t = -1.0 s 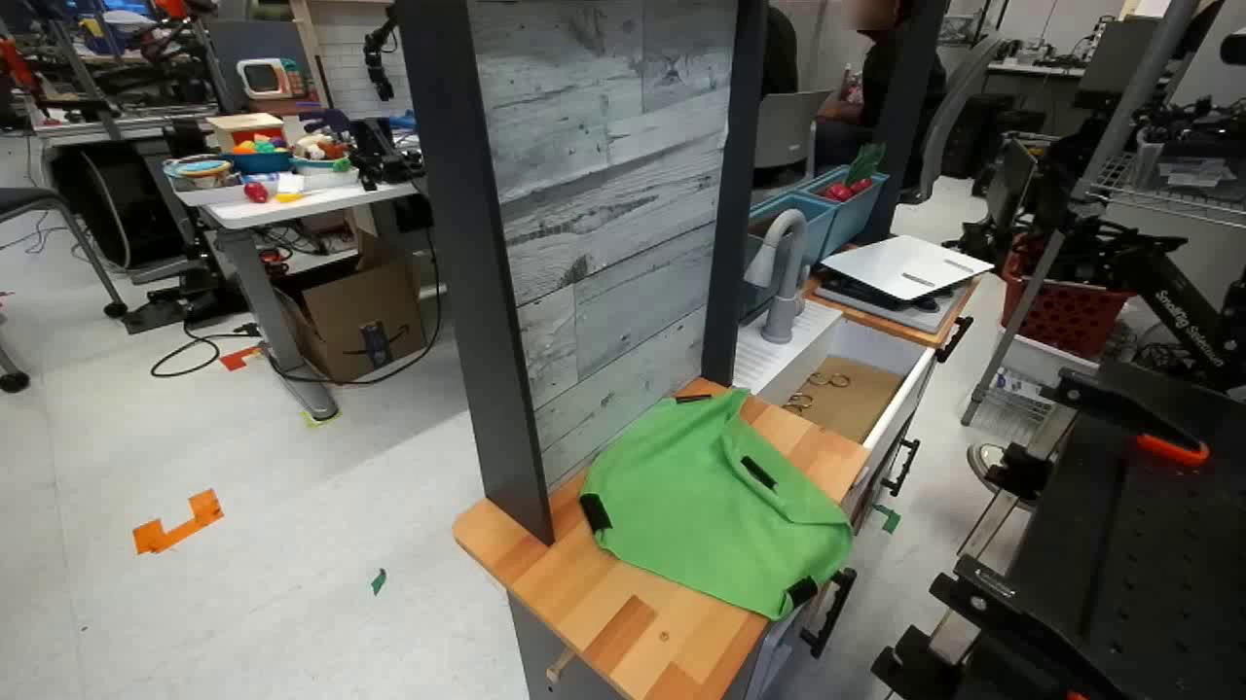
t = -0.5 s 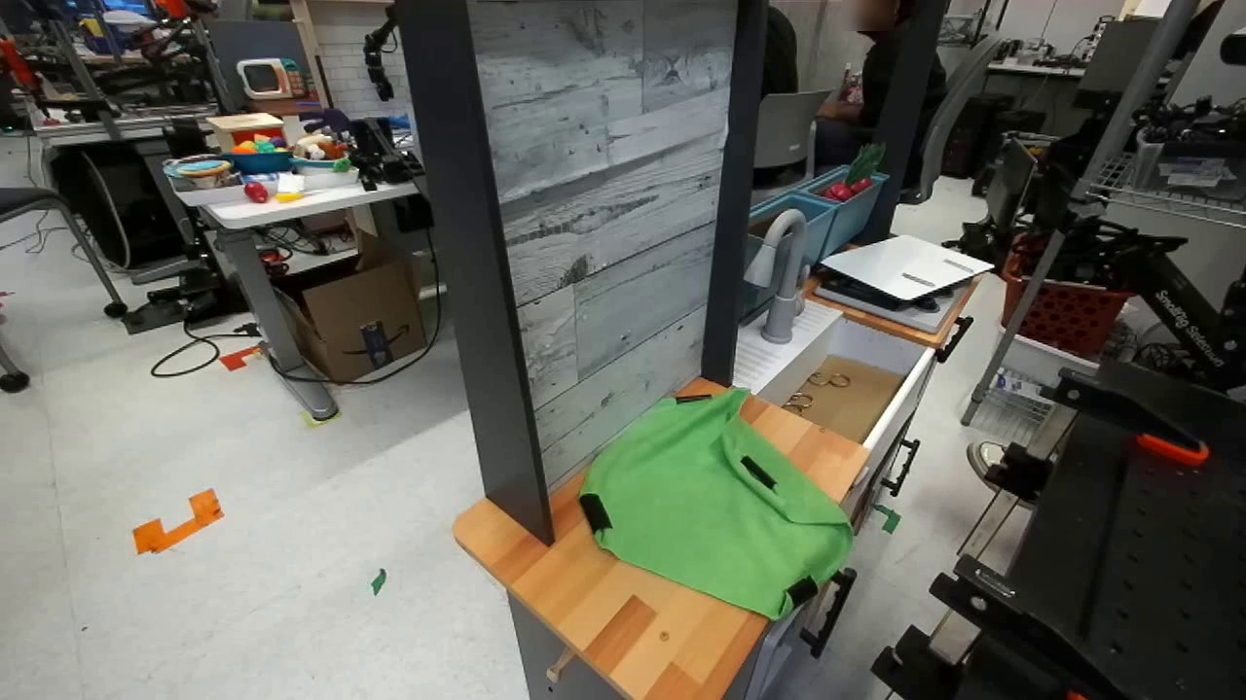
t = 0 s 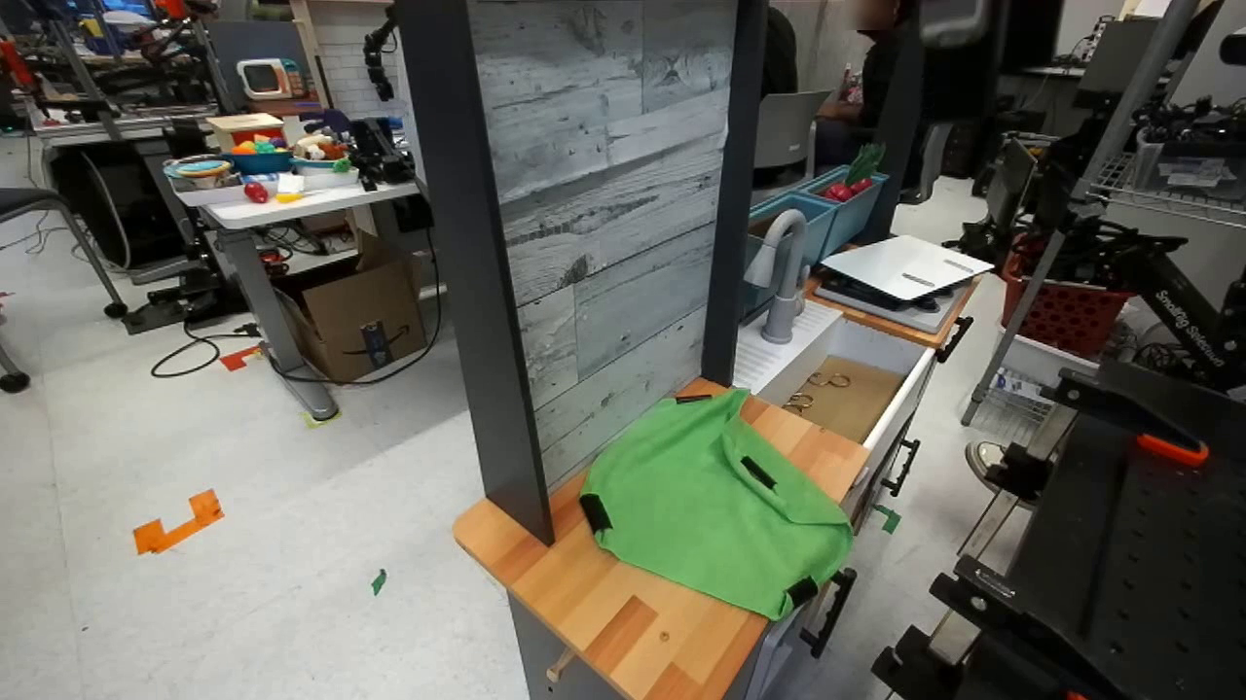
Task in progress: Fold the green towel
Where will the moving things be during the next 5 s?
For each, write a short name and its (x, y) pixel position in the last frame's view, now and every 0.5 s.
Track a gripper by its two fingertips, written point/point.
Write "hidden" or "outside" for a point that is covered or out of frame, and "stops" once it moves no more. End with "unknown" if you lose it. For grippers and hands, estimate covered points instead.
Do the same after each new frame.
gripper: (1016, 71)/(954, 118) (867, 285)/(770, 322) (835, 366)/(751, 407) (794, 437)/(718, 489) (796, 435)/(720, 485) (767, 428)/(689, 468) (713, 460)/(633, 494) (664, 486)/(584, 521) (672, 495)/(595, 527) (670, 498)/(594, 532) (640, 518)/(598, 540)

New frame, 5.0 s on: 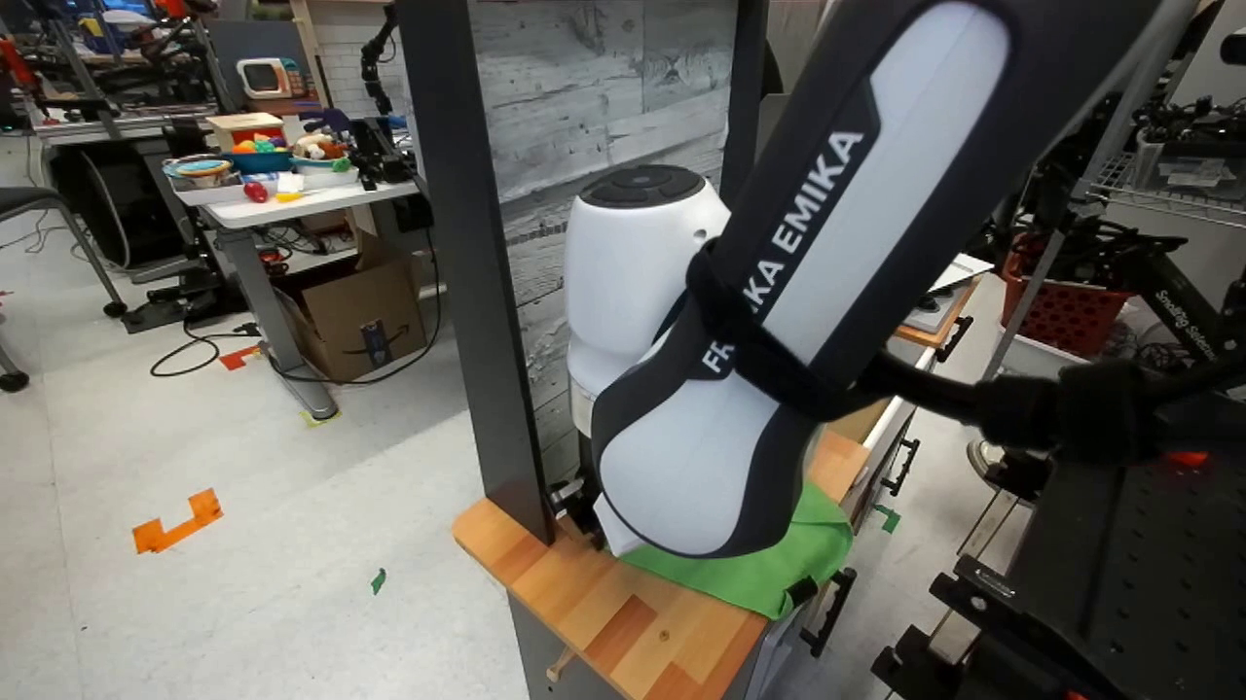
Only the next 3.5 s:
green towel: (714, 506) (714, 506) (707, 521) (717, 520) (737, 513) (747, 511) (757, 509) (757, 509)
gripper: (640, 518)/(598, 540) (633, 524)/(572, 558) (602, 533)/(583, 544) (627, 522)/(620, 526) (711, 455)/(703, 459) (790, 446)/(781, 450) (804, 466)/(791, 473) (816, 459)/(763, 486)

